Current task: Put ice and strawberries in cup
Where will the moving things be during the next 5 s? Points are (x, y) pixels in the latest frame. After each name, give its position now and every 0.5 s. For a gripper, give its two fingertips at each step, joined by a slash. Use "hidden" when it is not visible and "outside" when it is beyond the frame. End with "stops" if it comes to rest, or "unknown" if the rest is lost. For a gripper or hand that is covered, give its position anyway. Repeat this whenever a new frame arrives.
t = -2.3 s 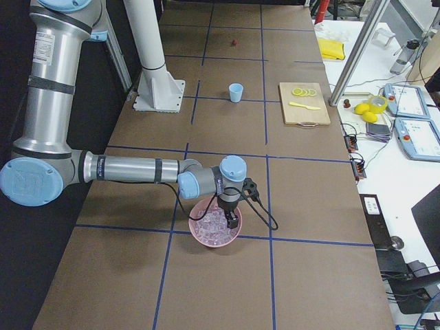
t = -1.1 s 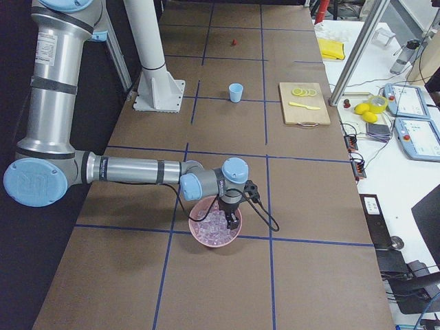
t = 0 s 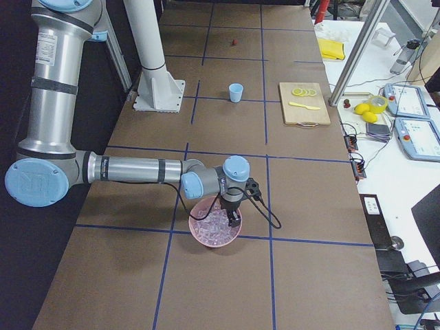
clear ice cube: (229, 223) (227, 223) (228, 214) (234, 188) (240, 162) (244, 136) (239, 114) (234, 92) (231, 79) (235, 83) hidden
black two-finger gripper: (233, 227)/(228, 217) (231, 226)/(227, 218) (231, 217)/(228, 212) (238, 191)/(236, 186) (244, 164)/(243, 160) (248, 139)/(248, 134) (242, 116)/(242, 112) (236, 93)/(236, 90) (233, 80)/(234, 77) (237, 84)/(238, 81) (238, 85)/(238, 81)

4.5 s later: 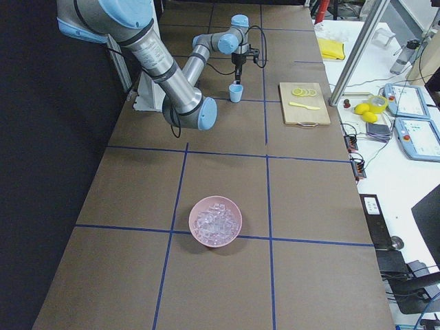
black two-finger gripper: (238, 85)/(238, 82) (238, 85)/(238, 81) (238, 85)/(238, 81) (245, 94)/(245, 88) (247, 125)/(245, 117) (249, 158)/(244, 149) (244, 181)/(238, 171) (236, 197)/(229, 187) (231, 212)/(222, 202) (229, 218)/(216, 209) (224, 220)/(209, 211)

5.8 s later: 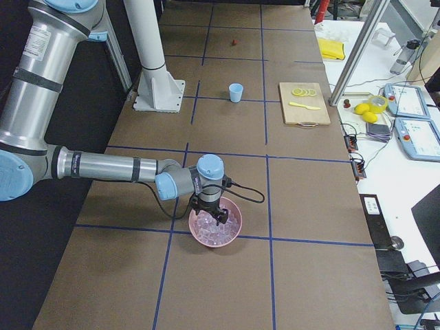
clear ice cube: (207, 220) (207, 220) (207, 220) (207, 220) (210, 217) (212, 214) (216, 200) (224, 165) (232, 130) (238, 99) (237, 83)
black two-finger gripper: (219, 223)/(199, 214) (217, 224)/(199, 215) (215, 224)/(200, 217) (214, 224)/(201, 217) (215, 220)/(205, 215) (217, 217)/(208, 212) (220, 203)/(213, 198) (227, 168)/(222, 164) (233, 132)/(231, 129) (238, 101)/(238, 97) (237, 85)/(237, 82)

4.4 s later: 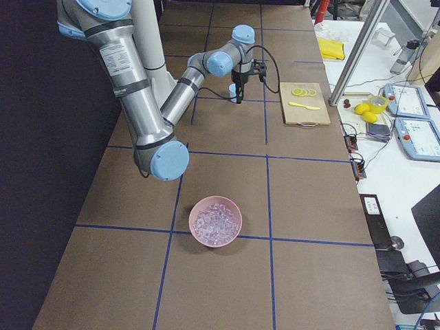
clear ice cube: (239, 102) (237, 86) (236, 76) (235, 80) (234, 85) hidden hidden hidden hidden hidden hidden
black two-finger gripper: (239, 104)/(239, 100) (237, 88)/(237, 85) (236, 77)/(236, 75) (235, 81)/(235, 79) (234, 85)/(234, 82) (234, 84)/(234, 80) (241, 92)/(241, 87) (252, 107)/(251, 100) (257, 141)/(253, 133) (253, 172)/(248, 162) (240, 194)/(234, 184)

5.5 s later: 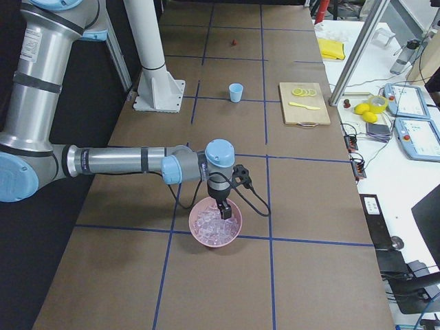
clear ice cube: (217, 232) (217, 232) (217, 232) (217, 232) (217, 232) (217, 232) (217, 232) (220, 224) (231, 192) (238, 149) (244, 109)
black two-finger gripper: (226, 219)/(219, 208) (222, 235)/(215, 222) (221, 237)/(214, 225) (221, 238)/(214, 225) (220, 238)/(214, 227) (219, 238)/(215, 228) (219, 236)/(215, 229) (222, 227)/(219, 221) (233, 195)/(230, 190) (239, 151)/(237, 147) (244, 110)/(244, 107)

